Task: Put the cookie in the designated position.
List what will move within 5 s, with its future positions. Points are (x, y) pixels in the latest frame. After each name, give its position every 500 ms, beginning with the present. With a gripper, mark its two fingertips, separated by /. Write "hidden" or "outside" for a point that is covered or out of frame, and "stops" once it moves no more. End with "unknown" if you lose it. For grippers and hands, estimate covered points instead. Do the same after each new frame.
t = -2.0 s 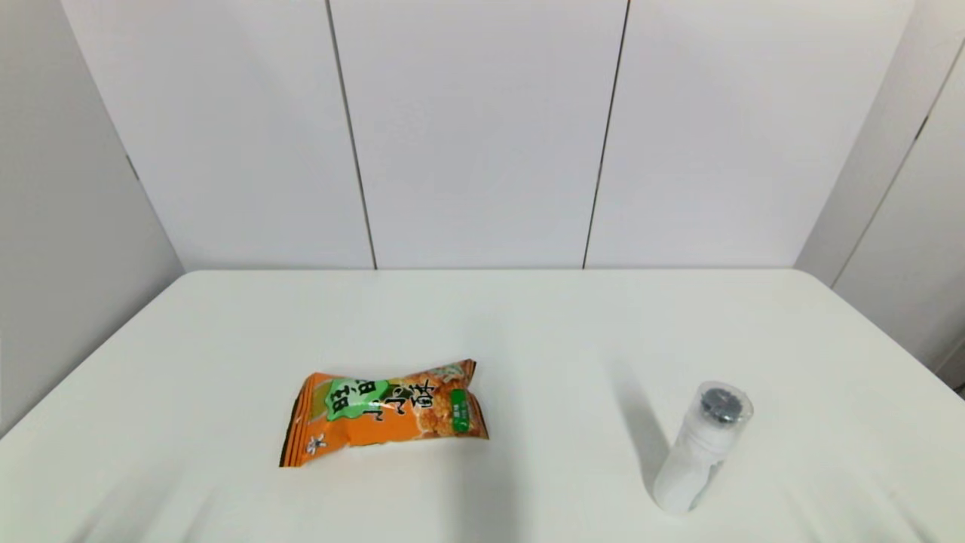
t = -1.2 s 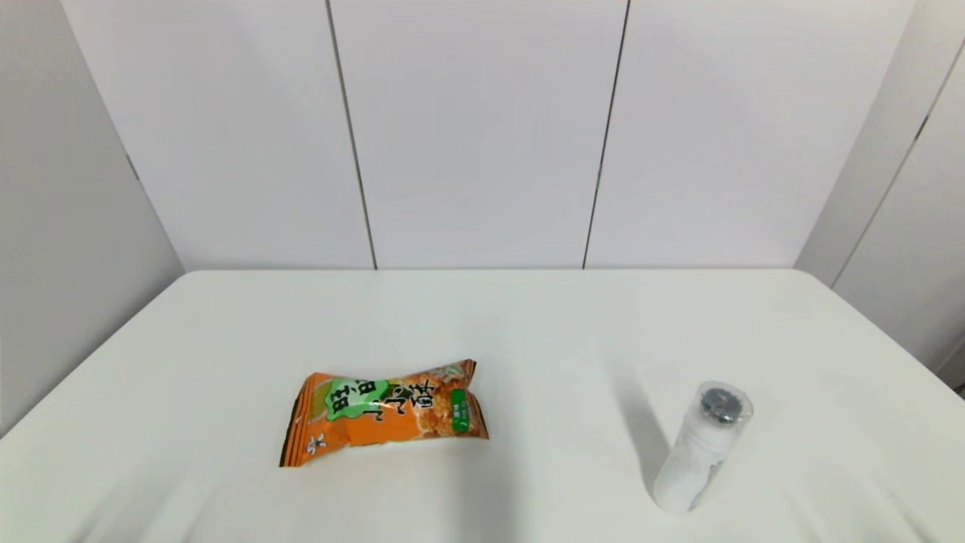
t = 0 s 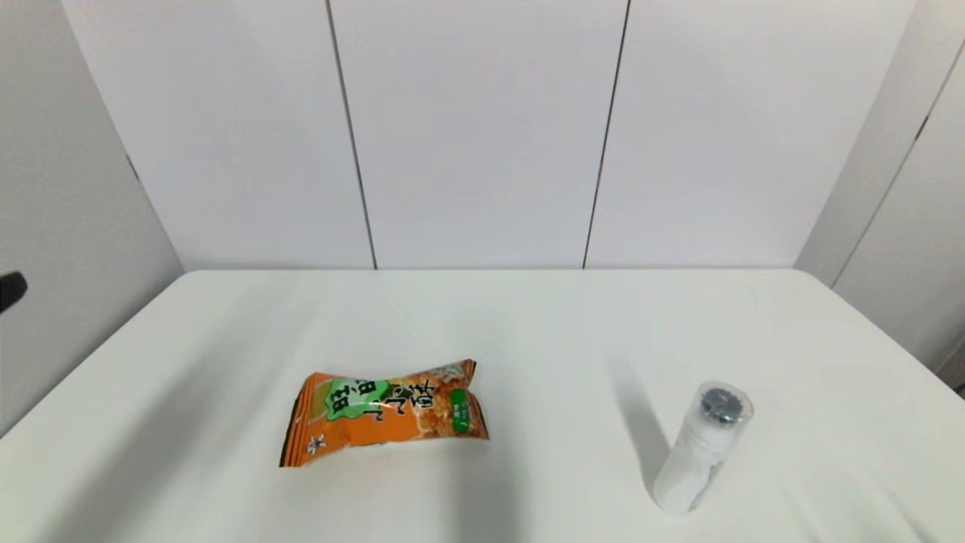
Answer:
orange snack packet: (386, 410) (386, 410) (386, 410) (386, 410) (386, 410) (386, 410) (386, 410) (386, 410) (387, 413) (392, 394) (399, 356)
robot's left gripper: outside/(28, 318) (58, 156)/(150, 198) (252, 226)/(276, 298) (294, 294)/(283, 378) (336, 330)/(323, 405) (376, 349)/(369, 413) (379, 371)/(377, 433) (388, 384)/(388, 448) (387, 410)/(387, 440) (391, 412)/(390, 433) (394, 372)/(395, 389)

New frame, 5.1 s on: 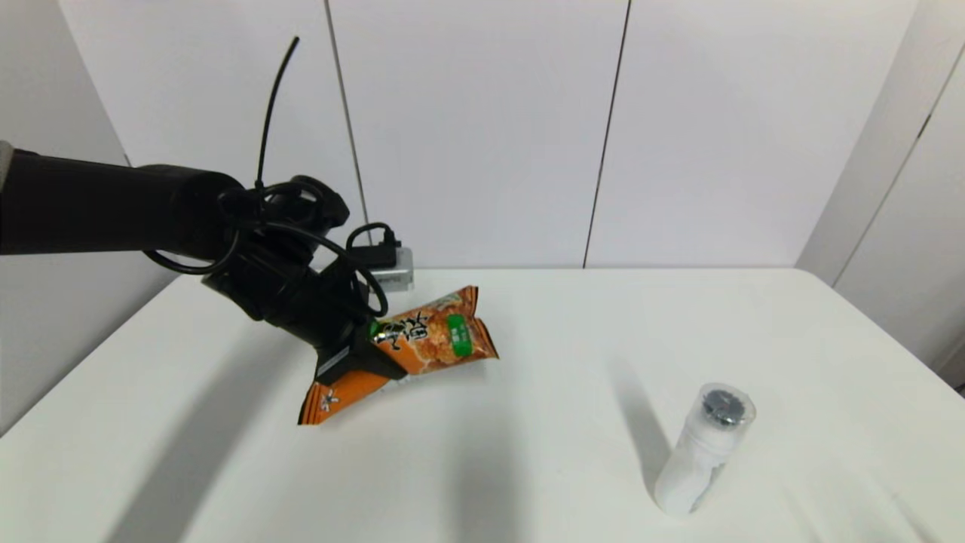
orange snack packet: (400, 351) (461, 319) (533, 329) (573, 349) (587, 363) (595, 365) (601, 374) stops
robot's left gripper: (397, 361)/(398, 377) (456, 282)/(460, 298) (530, 323)/(534, 340) (559, 360)/(562, 377) (570, 363)/(572, 379) (577, 372)/(580, 389) (590, 383)/(593, 407) (586, 376)/(591, 419) (543, 329)/(558, 386) (524, 231)/(553, 297) (437, 102)/(494, 183)

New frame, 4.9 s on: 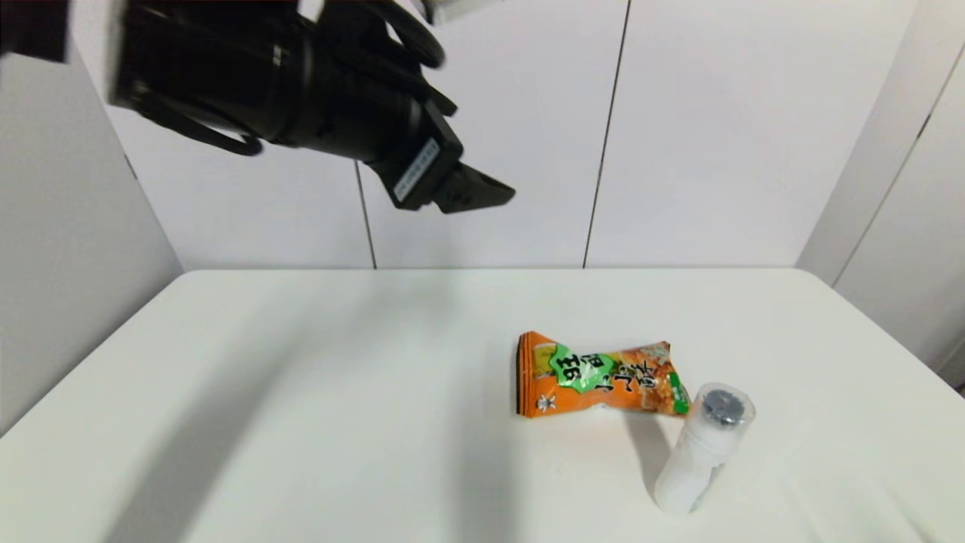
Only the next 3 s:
robot's left gripper: (456, 121)/(507, 201) (183, 27)/(275, 106) (22, 255)/(138, 302) outside/(108, 528) outside stops

